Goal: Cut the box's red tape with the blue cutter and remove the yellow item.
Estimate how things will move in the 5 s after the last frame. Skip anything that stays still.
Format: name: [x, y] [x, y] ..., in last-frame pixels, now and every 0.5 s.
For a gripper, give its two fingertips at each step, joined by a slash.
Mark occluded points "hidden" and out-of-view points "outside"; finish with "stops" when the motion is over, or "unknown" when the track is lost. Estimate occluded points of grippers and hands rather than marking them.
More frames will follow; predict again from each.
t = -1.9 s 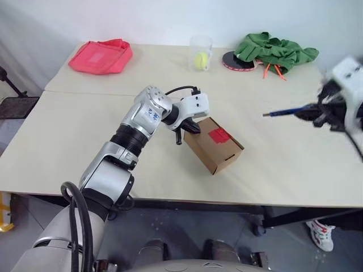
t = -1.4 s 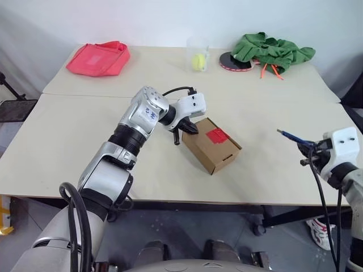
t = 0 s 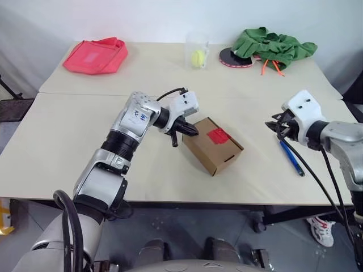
cardboard box with red tape: [213, 146] [210, 147] [208, 148] [208, 149] [209, 153] [210, 154] [209, 153] [209, 153] [209, 153] [212, 154] [215, 155]
left gripper: [198, 135]/[199, 133] [193, 145]/[194, 143] [188, 155]/[189, 153] [187, 159]/[188, 157] [189, 161]/[189, 159] [169, 146]/[170, 143] [194, 142]/[195, 138] [200, 145]/[202, 143] [203, 144]/[205, 141] stops
right gripper: [265, 123]/[272, 116] [251, 138]/[255, 132] [237, 152]/[239, 147] [230, 160]/[231, 156] [229, 164]/[229, 160] [249, 148]/[250, 146] [239, 149]/[251, 133] [230, 149]/[248, 128] [226, 149]/[244, 127] [226, 160]/[238, 139] [236, 172]/[244, 151]

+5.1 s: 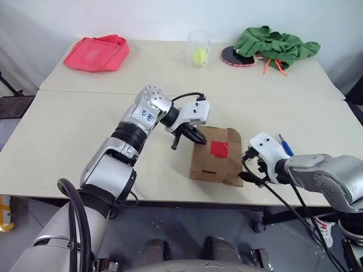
cardboard box with red tape: [216, 156] [216, 156] [216, 156] [216, 156] [213, 156] [210, 155] [210, 155] [211, 154] [212, 149] [209, 144] [206, 138]
blue cutter: [291, 156] [291, 156] [291, 156] [291, 156] [287, 153] [282, 152] [282, 152] [284, 152] [287, 153] [290, 154] [293, 156]
left gripper: [205, 144]/[207, 142] [204, 144]/[205, 142] [205, 144]/[206, 142] [204, 144]/[205, 142] [201, 145]/[202, 143] [200, 148]/[202, 146] [200, 148]/[202, 146] [201, 148]/[203, 146] [200, 149]/[201, 146] [193, 153]/[195, 151] [187, 158]/[188, 155]
right gripper: [238, 175]/[246, 154] [243, 181]/[256, 160] [237, 152]/[255, 147] [242, 157]/[244, 156] [231, 162]/[239, 169] [225, 158]/[235, 167] [222, 165]/[229, 169] [223, 166]/[225, 167] [224, 157]/[226, 158] [219, 147]/[221, 147] [214, 137]/[217, 135]

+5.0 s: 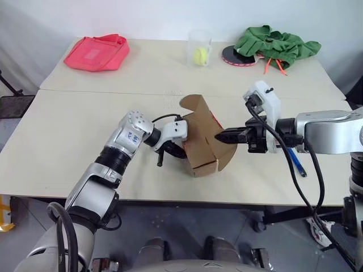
cardboard box with red tape: [206, 138] [209, 139] [208, 139] [209, 139] [214, 143] [211, 145] [215, 153] [216, 154] [217, 150] stops
yellow plush toy: hidden hidden hidden hidden hidden [187, 155] [195, 161] [199, 160] stops
left gripper: [187, 158]/[188, 155] [185, 150]/[186, 147] [188, 142]/[189, 139] [200, 142]/[201, 139] [185, 141]/[187, 138] [171, 147]/[171, 144] [175, 160]/[176, 157] [177, 155]/[178, 152] [172, 154]/[172, 149] [168, 145]/[166, 128] [198, 144]/[200, 119]
right gripper: [214, 137]/[217, 135] [221, 141]/[223, 141] [221, 140]/[223, 139] [223, 139]/[225, 138] [240, 146]/[242, 145] [246, 150]/[248, 148] [245, 159]/[247, 158] [242, 163]/[249, 157] [243, 153]/[263, 133] [261, 147]/[281, 129] [257, 160]/[271, 131]

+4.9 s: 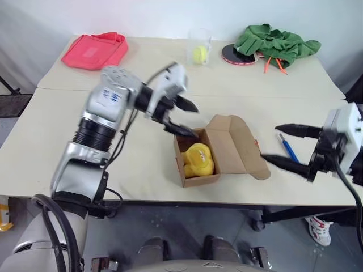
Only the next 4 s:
cardboard box with red tape: [218, 151] [218, 151] [221, 151] [216, 149] [212, 147] [209, 146] stops
yellow plush toy: [199, 160] [199, 160] [200, 161] [187, 130] [173, 100] [146, 99] [121, 135] stops
left gripper: [199, 137]/[199, 111] [193, 173]/[202, 151] [199, 165]/[205, 154] [186, 133]/[190, 124] [174, 100]/[175, 93] [147, 98]/[147, 94] [123, 134]/[122, 129] [127, 122]/[116, 109] [131, 110]/[111, 90]
right gripper: [260, 155]/[275, 128] [247, 181]/[256, 146] [245, 180]/[255, 145] [245, 161]/[256, 127] [246, 141]/[256, 108] [235, 124]/[242, 94] [226, 126]/[227, 97] [231, 122]/[233, 92] [236, 118]/[238, 88]

